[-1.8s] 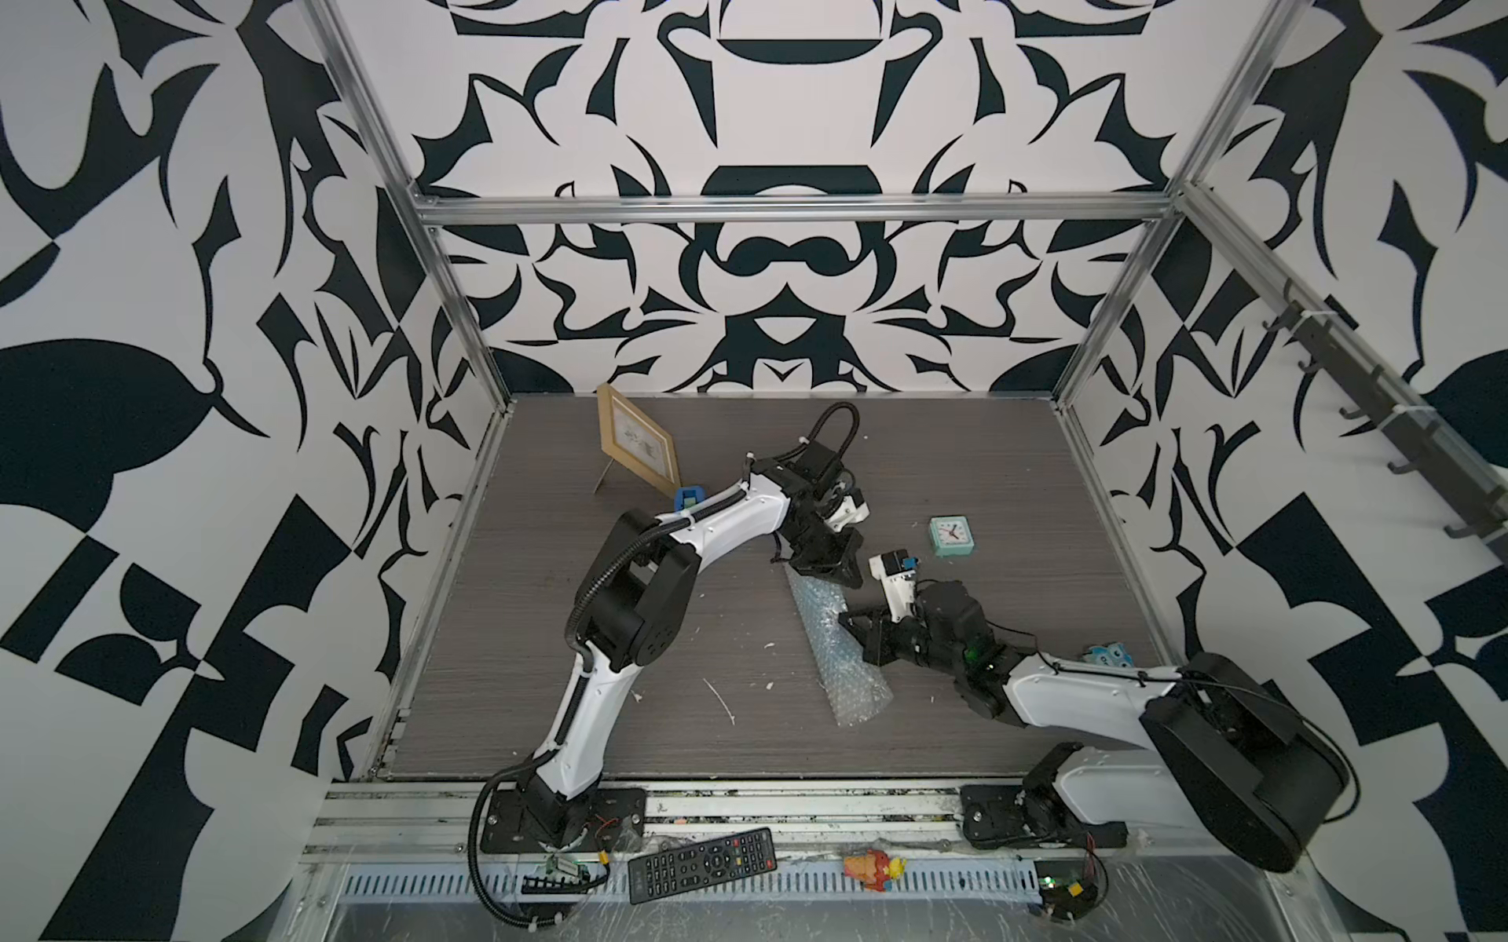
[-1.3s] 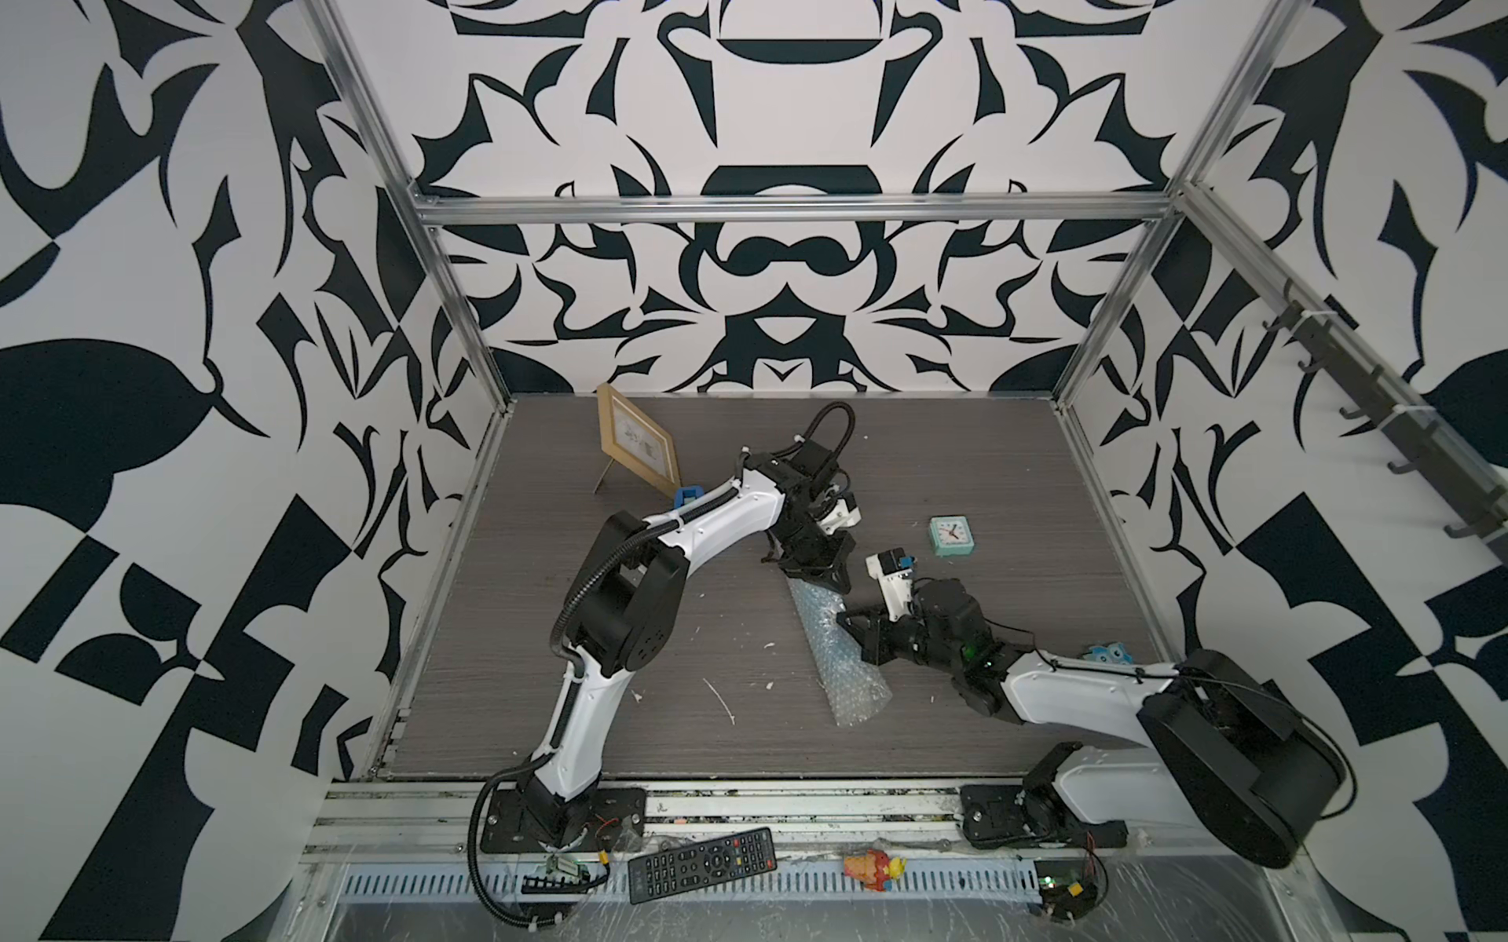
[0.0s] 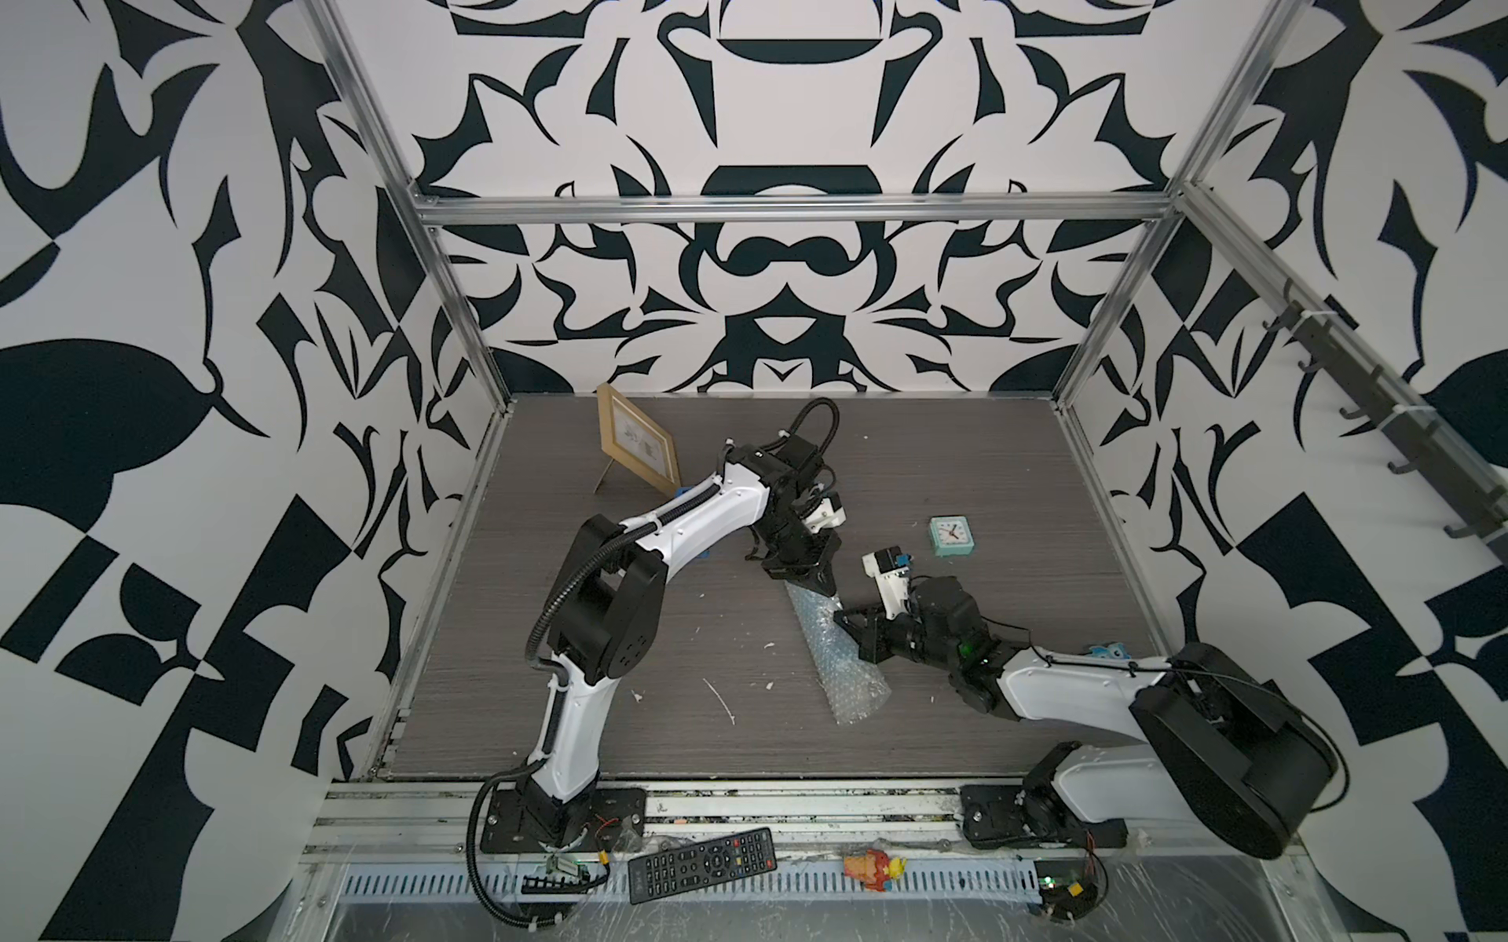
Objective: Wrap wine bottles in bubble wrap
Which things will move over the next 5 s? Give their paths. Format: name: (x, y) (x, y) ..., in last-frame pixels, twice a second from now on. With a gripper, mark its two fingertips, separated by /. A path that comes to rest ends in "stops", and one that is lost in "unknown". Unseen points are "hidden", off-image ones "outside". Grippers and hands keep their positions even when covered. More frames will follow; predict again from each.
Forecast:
robot's left gripper: (831, 593)/(832, 593) (816, 603)/(817, 603) (812, 602)/(813, 602) (808, 604)/(816, 604) (793, 600)/(813, 600) (809, 582)/(817, 583) (812, 602)/(817, 602) stops

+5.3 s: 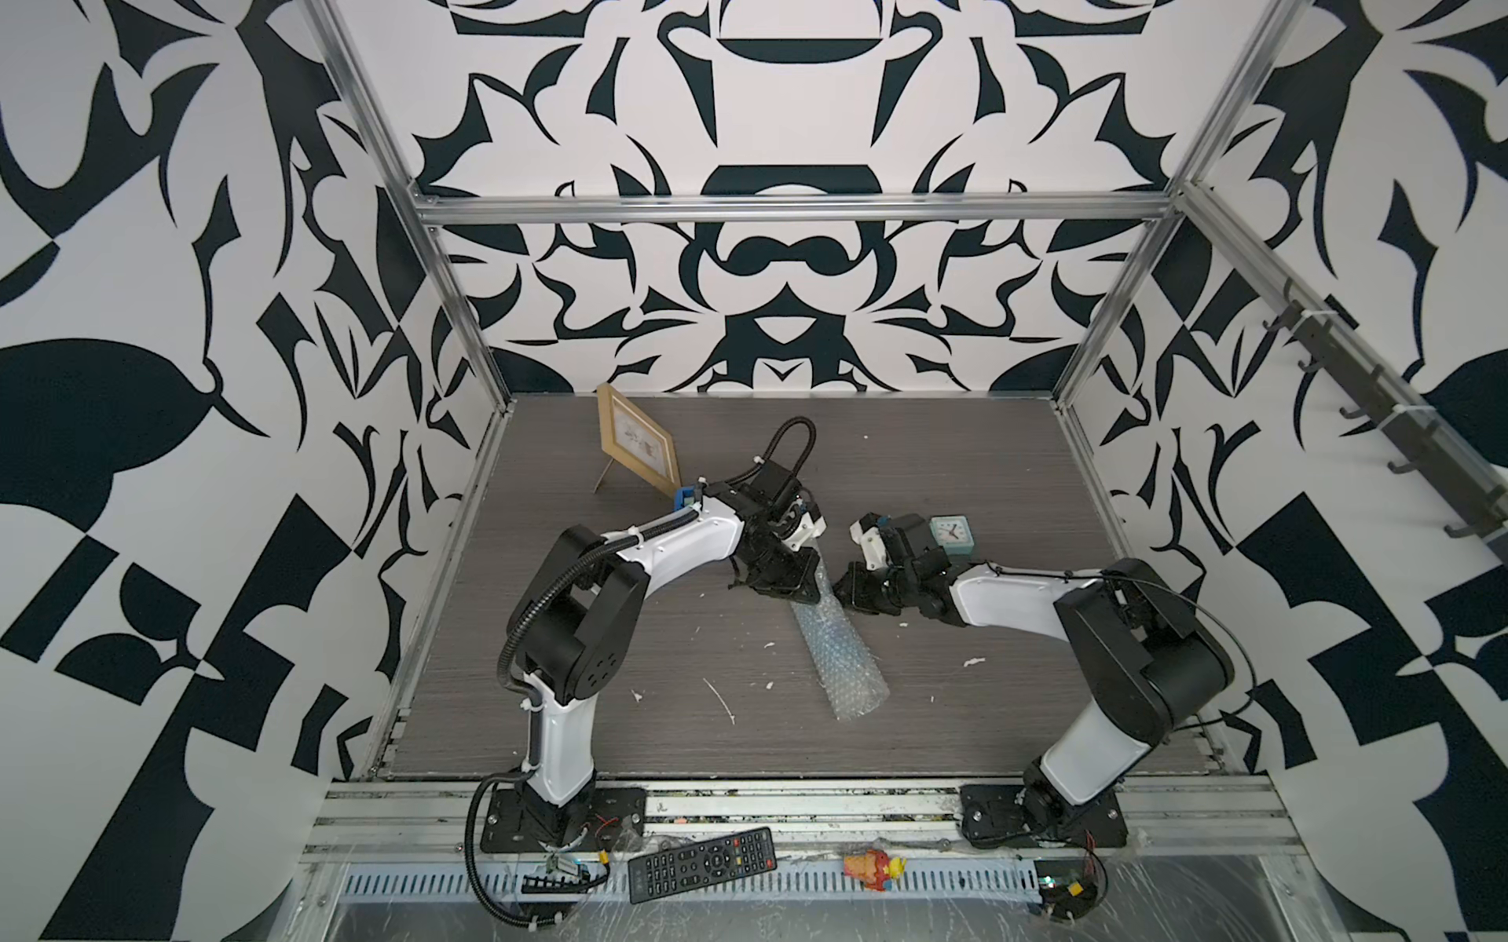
robot's left gripper: (813, 600)/(817, 600) (814, 587)/(828, 589) (780, 571)/(801, 575) (775, 635)/(797, 637) (792, 657)/(818, 659) (793, 654)/(820, 658) (736, 581)/(773, 592) (594, 522)/(657, 525) (566, 555)/(624, 547) (569, 542)/(626, 537) (575, 532)/(632, 530)
robot's right gripper: (825, 594)/(826, 594) (826, 604)/(829, 605) (873, 594)/(889, 600) (810, 534)/(830, 538) (807, 540)/(807, 540) (810, 538)/(826, 540) (831, 489)/(853, 491) (936, 505)/(992, 508) (971, 547)/(1033, 555) (967, 536)/(1028, 545) (964, 537)/(1024, 545)

